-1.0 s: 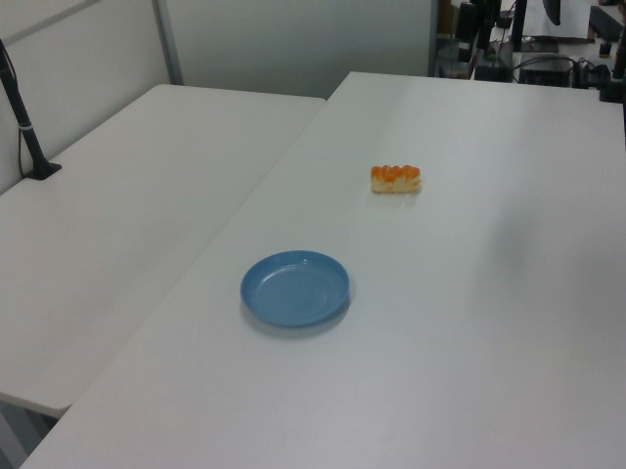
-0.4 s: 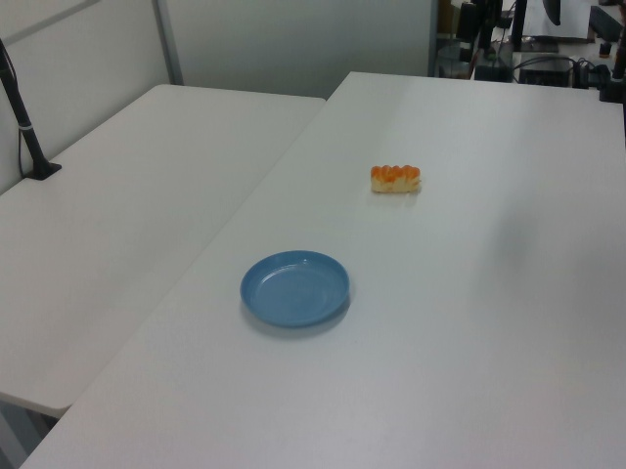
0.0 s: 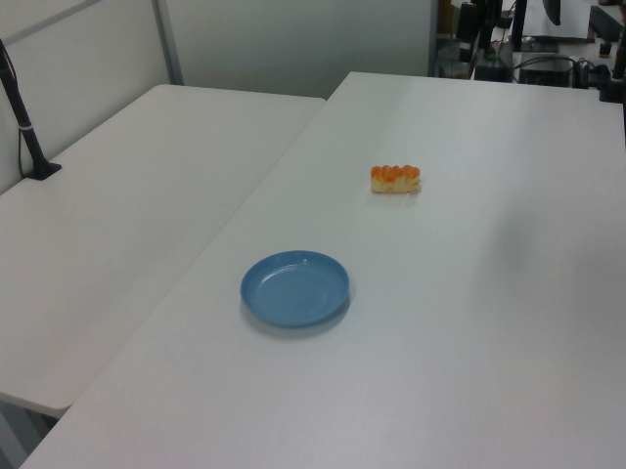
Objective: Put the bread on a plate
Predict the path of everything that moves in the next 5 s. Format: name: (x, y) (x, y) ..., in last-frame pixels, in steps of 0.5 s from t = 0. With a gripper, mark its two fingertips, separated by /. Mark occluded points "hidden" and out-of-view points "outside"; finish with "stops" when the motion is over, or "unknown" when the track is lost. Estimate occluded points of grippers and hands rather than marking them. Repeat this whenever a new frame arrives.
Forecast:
bread roll with orange top: (395, 179) (395, 179) (395, 179) (395, 179) (395, 179) (395, 179) (395, 179) (395, 179) (395, 179) (395, 177) (378, 160)
robot gripper: (464, 62)/(483, 49) (464, 62)/(483, 50) (464, 63)/(483, 50) (468, 65)/(486, 52) (472, 69)/(486, 56) (465, 83)/(473, 68) (434, 116)/(441, 100) (410, 155)/(416, 138) (393, 182)/(401, 166) (391, 185)/(398, 172) (374, 167)/(382, 155)

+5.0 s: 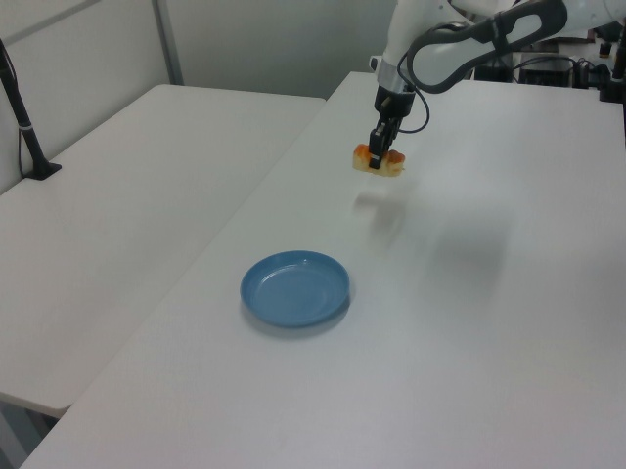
bread roll with orange top: (379, 160) (375, 162) (357, 183) (335, 211) (312, 243) (304, 264) (303, 278) (304, 284) stops
robot gripper: (374, 167)/(382, 155) (369, 169)/(380, 156) (350, 190)/(363, 177) (326, 218)/(341, 204) (303, 248)/(319, 235) (294, 269)/(312, 255) (290, 280)/(313, 266) (283, 282)/(317, 265) (308, 205)/(347, 189) (387, 104)/(421, 88) (447, 54)/(469, 37)

